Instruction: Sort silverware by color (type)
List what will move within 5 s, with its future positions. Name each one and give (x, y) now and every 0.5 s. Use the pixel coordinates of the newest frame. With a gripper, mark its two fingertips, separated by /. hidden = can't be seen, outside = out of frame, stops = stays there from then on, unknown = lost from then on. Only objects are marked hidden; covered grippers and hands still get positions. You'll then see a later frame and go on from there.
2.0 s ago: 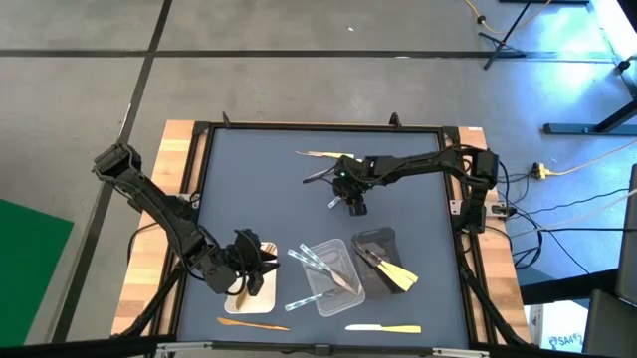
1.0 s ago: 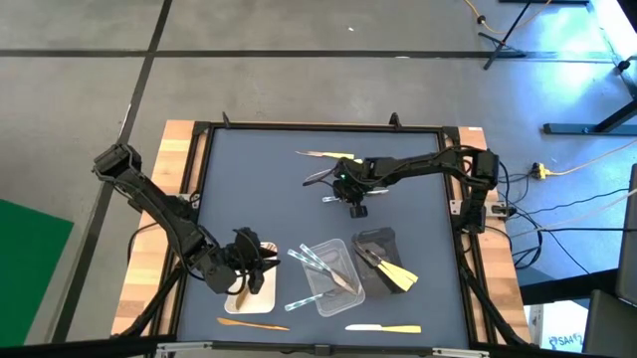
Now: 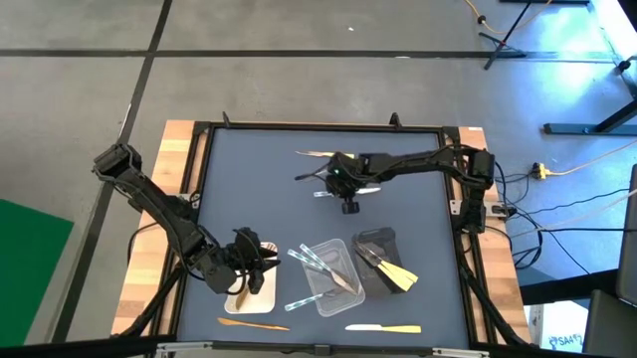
knife with blue patterned handle: (347, 192) (332, 197) (317, 202) (302, 207) (300, 229) (306, 249) (317, 266) (323, 270) stops
robot's left gripper: (278, 255)/(281, 262) (278, 255)/(280, 262) (279, 244)/(282, 252) stops
robot's right gripper: (335, 194)/(335, 193) (322, 184)/(322, 184) (303, 185)/(303, 184) (290, 206)/(290, 205) (288, 226)/(288, 225) (294, 244)/(294, 243) (304, 258)/(304, 257) (307, 260)/(308, 259) stops

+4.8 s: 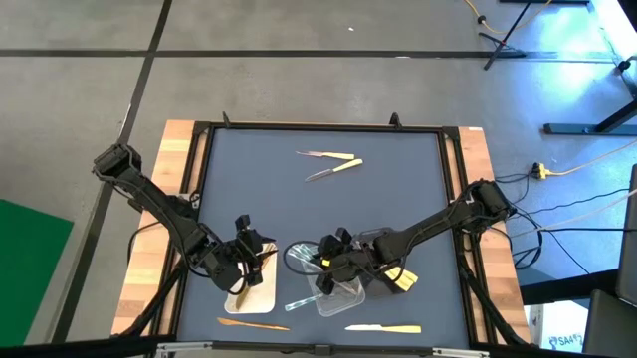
robot's left gripper: (276, 242)/(278, 251) (276, 242)/(278, 251) (276, 242)/(278, 251) (276, 242)/(278, 251) (278, 243)/(279, 251) (291, 263)/(291, 272) (304, 283)/(302, 294) (301, 336)/(300, 347) (280, 340)/(281, 350) (271, 334)/(272, 343) (272, 331)/(273, 340)
robot's right gripper: (311, 259)/(312, 258) (311, 259)/(312, 258) (310, 261)/(313, 256) (310, 262)/(313, 255) (310, 261)/(313, 253) (318, 250)/(321, 241) (337, 229)/(341, 220) (348, 221)/(352, 212) (356, 217)/(360, 208) stops

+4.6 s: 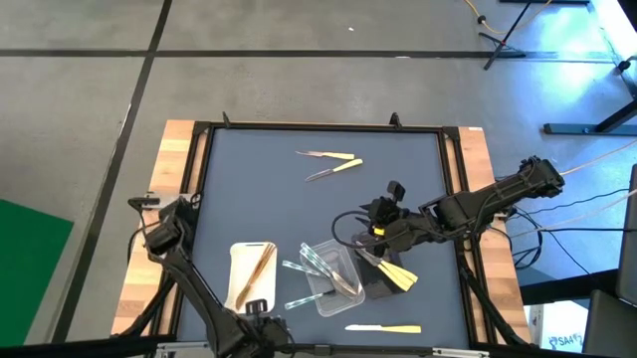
robot's left gripper: (272, 333)/(272, 343) (271, 330)/(272, 339) (267, 323)/(269, 332) (267, 324)/(268, 332) (266, 323)/(268, 332) (266, 325)/(267, 330) (267, 326)/(267, 328) (269, 327)/(269, 329) (271, 330)/(271, 332) (267, 333)/(267, 335) (267, 336)/(267, 338)

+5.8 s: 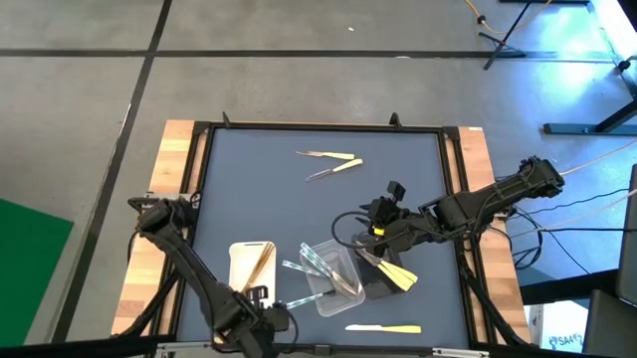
wooden knife: (249, 322) (251, 301) (253, 289) (254, 281) stops
robot's left gripper: (270, 331)/(270, 332) (279, 300)/(279, 302) (280, 276)/(281, 277) (272, 263)/(273, 264) (265, 262)/(266, 263) (262, 265)/(263, 266) stops

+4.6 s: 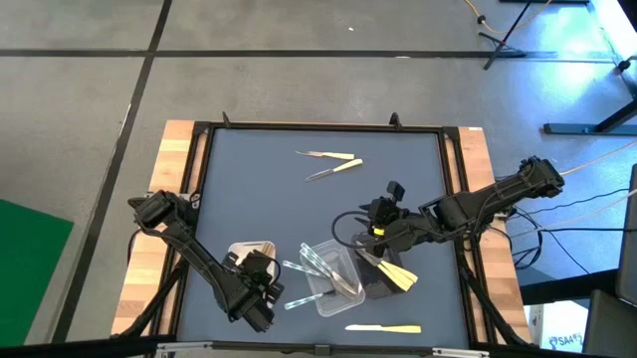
robot's left gripper: (257, 265)/(264, 269) (258, 263)/(265, 267) (268, 261)/(275, 267) (285, 244)/(290, 252) (296, 219)/(300, 227) (290, 179)/(293, 188) (277, 171)/(281, 180) (284, 189)/(287, 197) stops
robot's right gripper: (356, 217)/(360, 208) (356, 217)/(360, 208) (356, 217)/(360, 208) (356, 217)/(360, 208) (355, 213)/(359, 204) (354, 184)/(357, 176) (351, 171)/(352, 163) (346, 166)/(347, 159) (341, 170)/(342, 163) stops

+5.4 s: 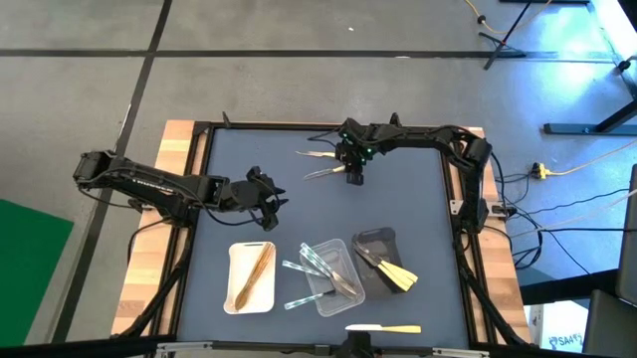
knife with yellow handle: (333, 170) (334, 170) (334, 170) (337, 170) (342, 170) (344, 188) (360, 229) (377, 255) (386, 266) stops
robot's right gripper: (344, 171)/(344, 165) (346, 177)/(347, 171) (347, 176)/(347, 172) (347, 173)/(347, 171) (354, 174)/(354, 173) (357, 192)/(357, 191) (373, 233)/(373, 231) (388, 265)/(389, 263) (403, 281)/(404, 280) (404, 283)/(405, 281) (393, 270)/(395, 269)

